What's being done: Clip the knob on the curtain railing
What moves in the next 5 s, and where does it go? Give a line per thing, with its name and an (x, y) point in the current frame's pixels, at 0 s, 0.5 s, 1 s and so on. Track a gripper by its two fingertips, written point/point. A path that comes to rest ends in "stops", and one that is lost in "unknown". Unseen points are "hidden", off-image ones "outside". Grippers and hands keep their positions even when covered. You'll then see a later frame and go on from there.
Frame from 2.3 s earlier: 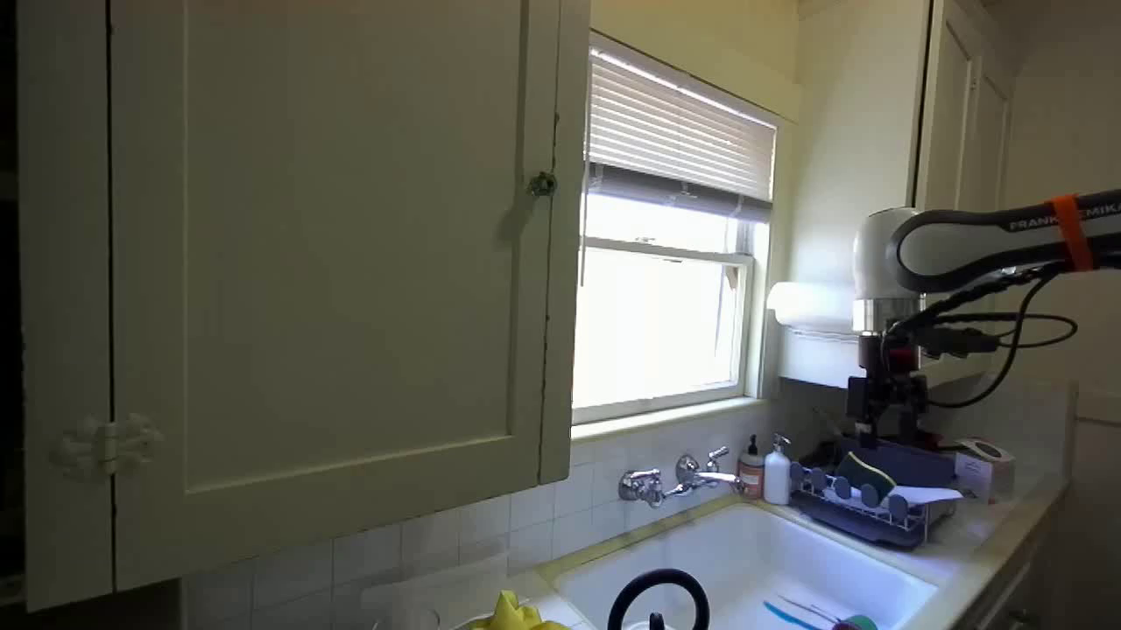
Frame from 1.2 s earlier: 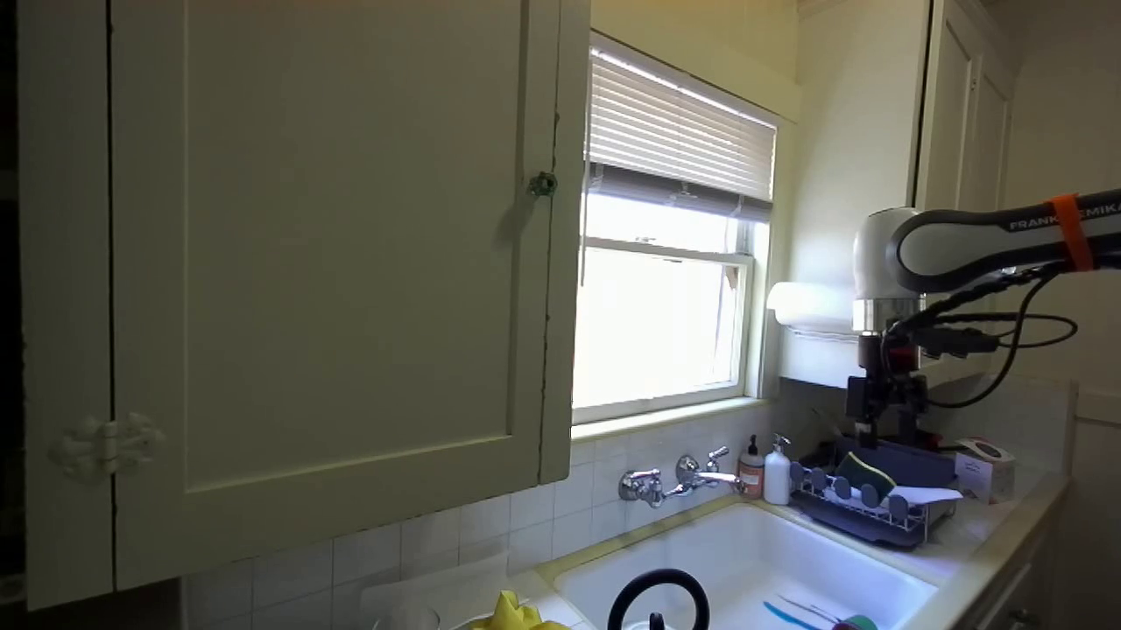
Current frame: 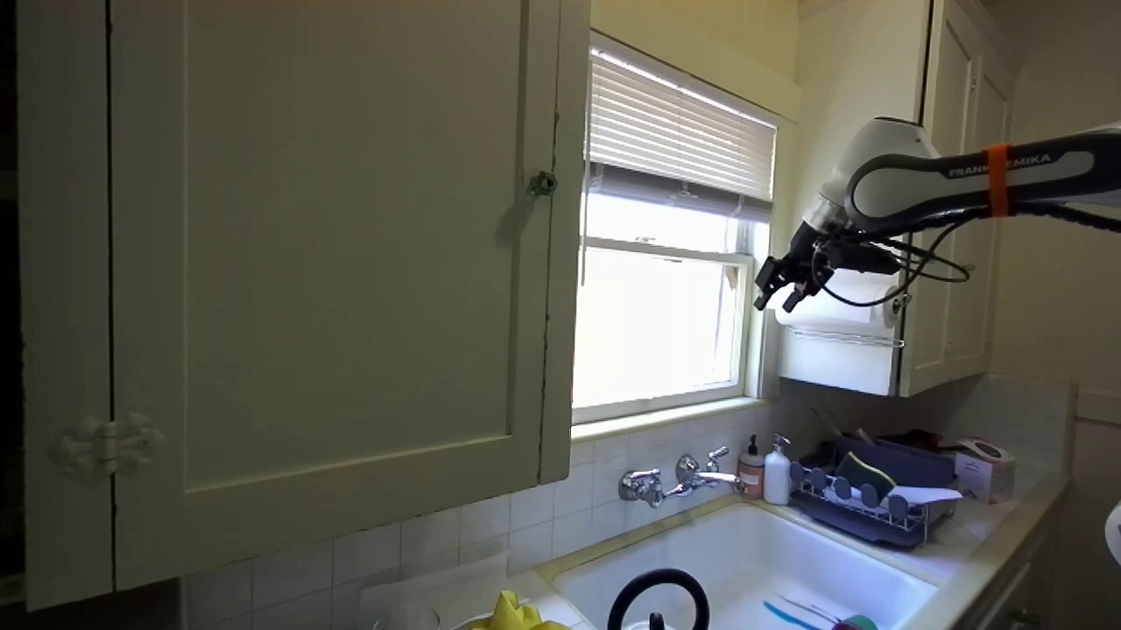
gripper: (786, 311)/(759, 310) (761, 265)/(750, 265) (718, 213)/(717, 213) (698, 215)/(698, 215) (697, 213)/(697, 213) (681, 226)/(680, 226) (671, 234)/(670, 234) (661, 237)/(661, 237) stops

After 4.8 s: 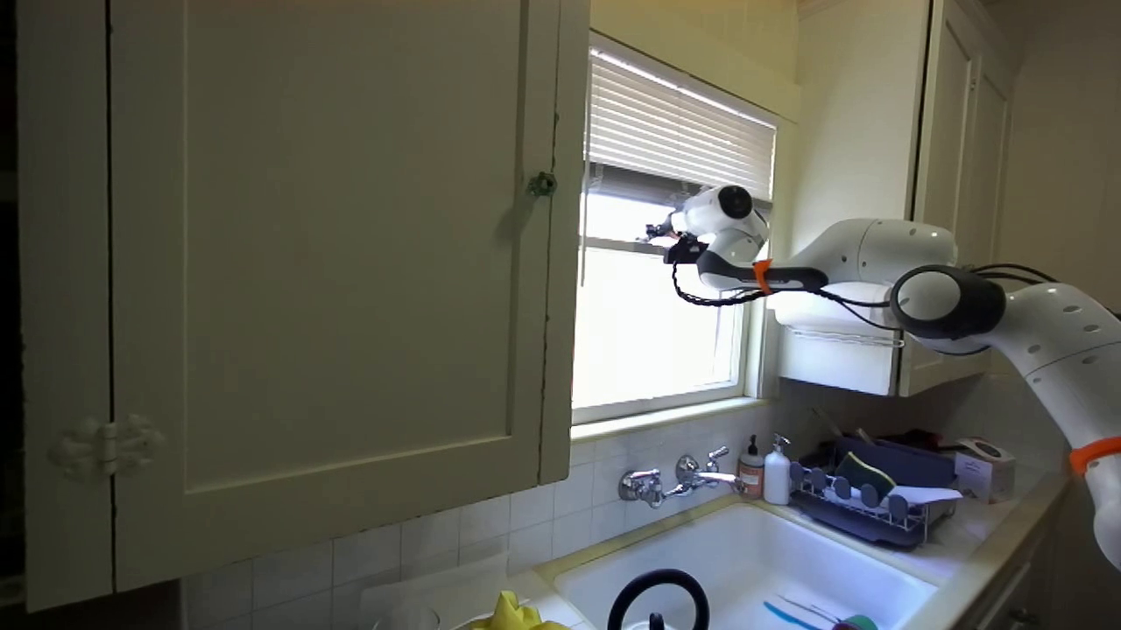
gripper: (652, 236)/(652, 236) (652, 233)/(652, 233) (664, 236)/(663, 236) (696, 286)/(695, 286) (751, 336)/(734, 340) (808, 328)/(781, 348) (785, 299)/(764, 327) (772, 298)/(756, 328) (740, 336)/(736, 370) (710, 359)/(712, 393) (705, 367)/(704, 401)

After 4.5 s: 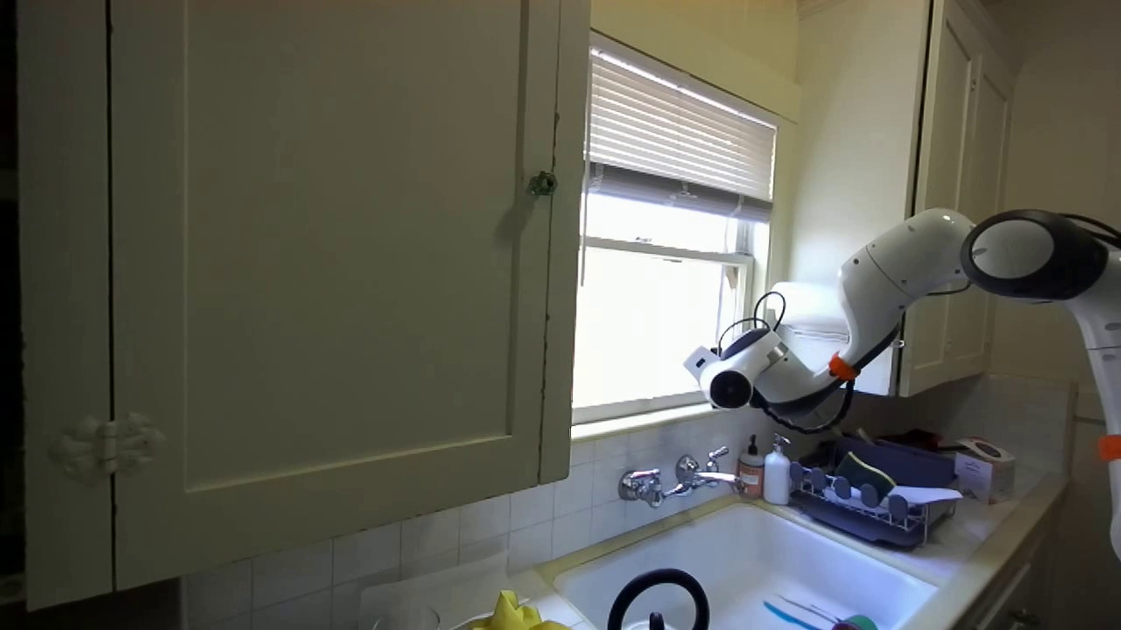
gripper: (712, 357)/(714, 391) (706, 367)/(704, 401) (696, 367)/(696, 401) (668, 368)/(672, 401) (651, 360)/(654, 393) (607, 337)/(608, 372) (602, 347)/(605, 383) (617, 357)/(623, 391) (630, 384)/(641, 417) (656, 382)/(664, 415) (663, 377)/(669, 410)

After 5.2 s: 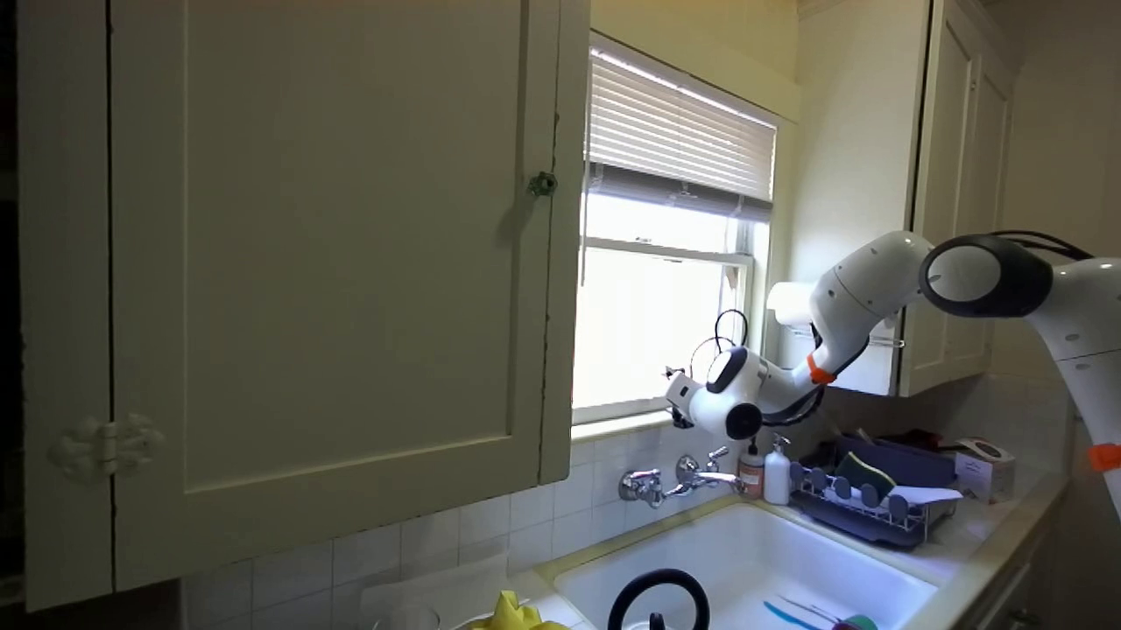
gripper: (662, 375)/(668, 408) (666, 370)/(671, 402) (654, 369)/(655, 401) stops

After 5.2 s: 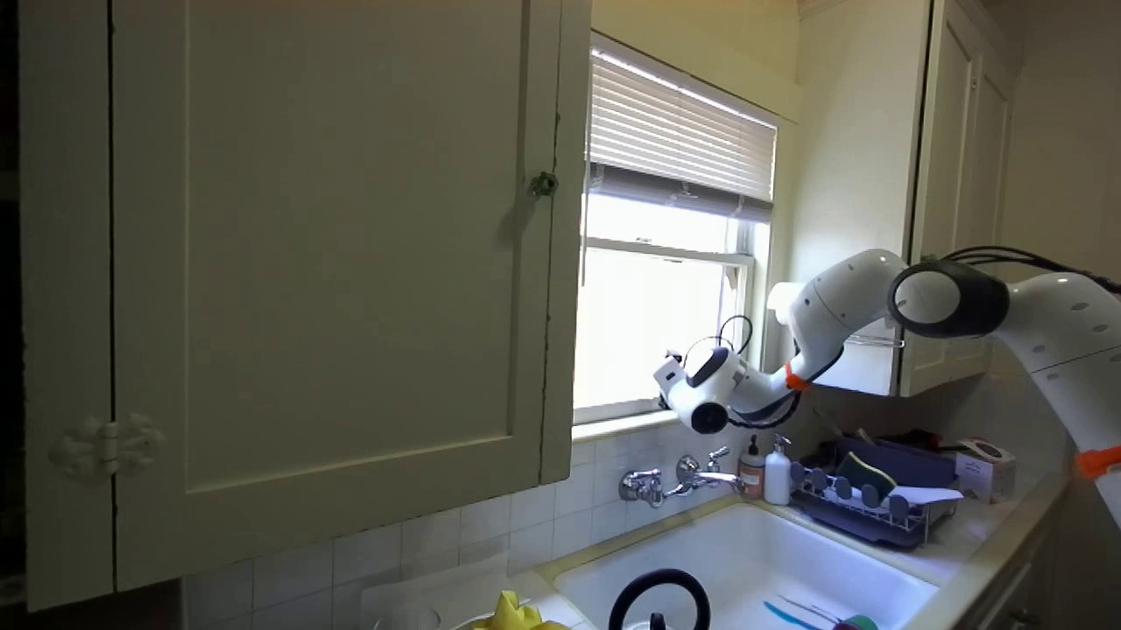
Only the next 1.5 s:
gripper: (663, 356)/(659, 387) (691, 305)/(686, 338) (698, 344)/(699, 380) (697, 353)/(701, 389)

